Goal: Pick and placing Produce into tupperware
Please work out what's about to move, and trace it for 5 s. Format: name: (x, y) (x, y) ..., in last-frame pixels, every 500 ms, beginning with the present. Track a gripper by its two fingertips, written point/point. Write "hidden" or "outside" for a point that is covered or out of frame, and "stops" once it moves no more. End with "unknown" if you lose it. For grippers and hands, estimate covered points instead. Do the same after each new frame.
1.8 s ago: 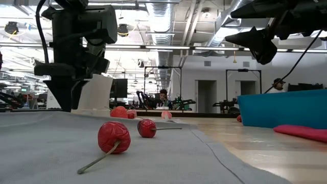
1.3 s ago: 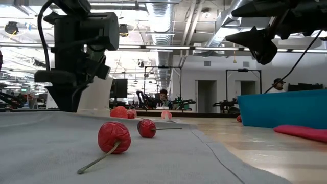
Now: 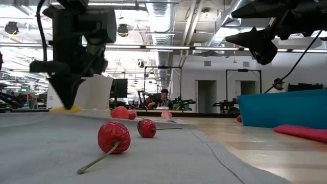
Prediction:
small yellow banana: (65, 109) (102, 29) (85, 12) (81, 5) (86, 3) (92, 2) (101, 9) (113, 10) (124, 5) (130, 5) (136, 5)
robot's left gripper: (68, 108)/(67, 108) (104, 25)/(103, 24) (84, 9)/(83, 7) outside outside outside outside (112, 11)/(111, 9) (126, 11)/(125, 9) (136, 1)/outside (136, 1)/outside
robot's right gripper: (232, 15)/(226, 39) (233, 13)/(226, 37) outside outside/(265, 18) (259, 9)/(249, 32) (238, 8)/(230, 30) (182, 7)/(182, 25) (140, 3)/(144, 23) outside/(135, 19) (131, 2)/(134, 16) (132, 8)/(133, 11)

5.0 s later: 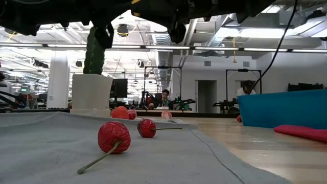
small yellow banana: (136, 5) (136, 6) (153, 2) hidden hidden hidden (278, 79) hidden hidden hidden hidden
robot's left gripper: (136, 1)/outside (134, 7)/outside (113, 9)/outside (96, 22)/(92, 7) (91, 33)/(88, 19) (91, 33)/(88, 19) (91, 32)/(88, 18) (91, 32)/(89, 18) (92, 33)/(91, 22) (91, 35)/(90, 26) (89, 41)/(88, 32)
robot's right gripper: (132, 8)/(133, 11) (132, 9)/(133, 12) (150, 3)/(150, 6) outside (236, 43)/(237, 44) (276, 65)/(276, 67) (283, 89)/(285, 90) (258, 81)/(262, 82) (218, 65)/(220, 66) (226, 78)/(224, 75) (235, 95)/(231, 93)

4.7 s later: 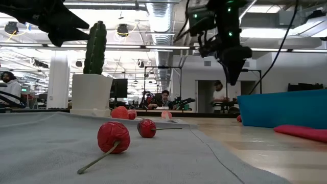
red cherry with stem: (241, 119) (241, 119) (241, 119) (241, 119) (241, 119) hidden hidden (228, 108) (200, 79) (178, 30) hidden
robot's left gripper: (90, 37)/(89, 28) (89, 43)/(88, 34) (88, 44)/(87, 36) (88, 45)/(86, 36) (88, 45)/(86, 36) (88, 45)/(86, 37) (87, 47)/(86, 39) (88, 49)/(86, 41) (88, 48)/(87, 40) outside outside
robot's right gripper: (231, 87)/(228, 84) (235, 100)/(231, 98) (234, 113)/(229, 111) (234, 118)/(230, 116) (235, 118)/(232, 117) (236, 121)/(234, 120) (239, 124)/(237, 124) (220, 114)/(220, 114) (188, 83)/(188, 83) (173, 13)/(173, 13) outside

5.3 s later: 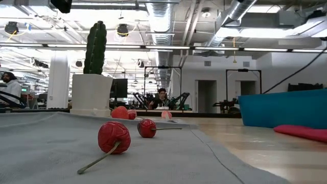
red cherry with stem: (241, 0) (243, 3) (264, 21) (280, 40) (286, 44) (278, 63) (274, 77) hidden hidden hidden hidden
robot's left gripper: outside outside outside outside (83, 22)/(77, 8) (79, 10)/outside (83, 34)/(72, 20) (84, 34)/(72, 21) (87, 36)/(81, 23) (88, 30)/(82, 14) (96, 49)/(96, 36)
robot's right gripper: outside outside (266, 9)/(266, 9) (278, 27)/(278, 27) (285, 30)/(284, 30) (281, 50)/(281, 51) (274, 65)/(274, 66) (269, 54)/(267, 60) (263, 25)/(260, 34) (259, 14)/(256, 23) (261, 19)/(257, 28)

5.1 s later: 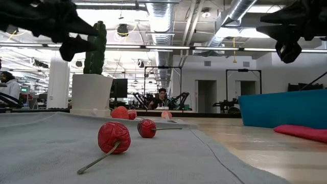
robot's left gripper: (101, 49)/(100, 36) (110, 55)/(110, 51) (101, 91)/(100, 92) (105, 104)/(101, 107) (109, 107)/(104, 110) (112, 108)/(109, 109) (108, 109)/(108, 109) stops
robot's right gripper: (261, 20)/(257, 30) (258, 31)/(255, 41) (266, 14)/(260, 25) (267, 10)/(261, 22) (270, 8)/(263, 21) (270, 8)/(263, 20) (270, 8)/(263, 20) (270, 8)/(263, 20) (274, 5)/(266, 18) stops

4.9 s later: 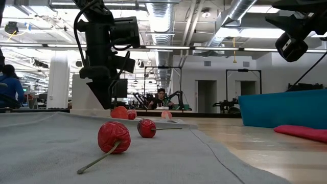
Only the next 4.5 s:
red strawberry: (120, 113) (120, 113) (120, 113) (128, 105) (135, 62) hidden hidden hidden (90, 10) (108, 35)
robot's left gripper: (108, 108)/(106, 110) (106, 111)/(104, 113) (107, 114)/(107, 114) (111, 109)/(111, 109) (126, 59)/(126, 59) (119, 2)/(119, 2) outside outside outside (100, 41)/(100, 41)
robot's right gripper: (274, 5)/(266, 18) (274, 5)/(266, 18) (274, 5)/(266, 18) (274, 6)/(266, 19) (279, 3)/(271, 17) (280, 3)/(271, 17) (280, 3)/(271, 17) (278, 4)/(270, 18) (278, 10)/(270, 23) (269, 15)/(263, 27)

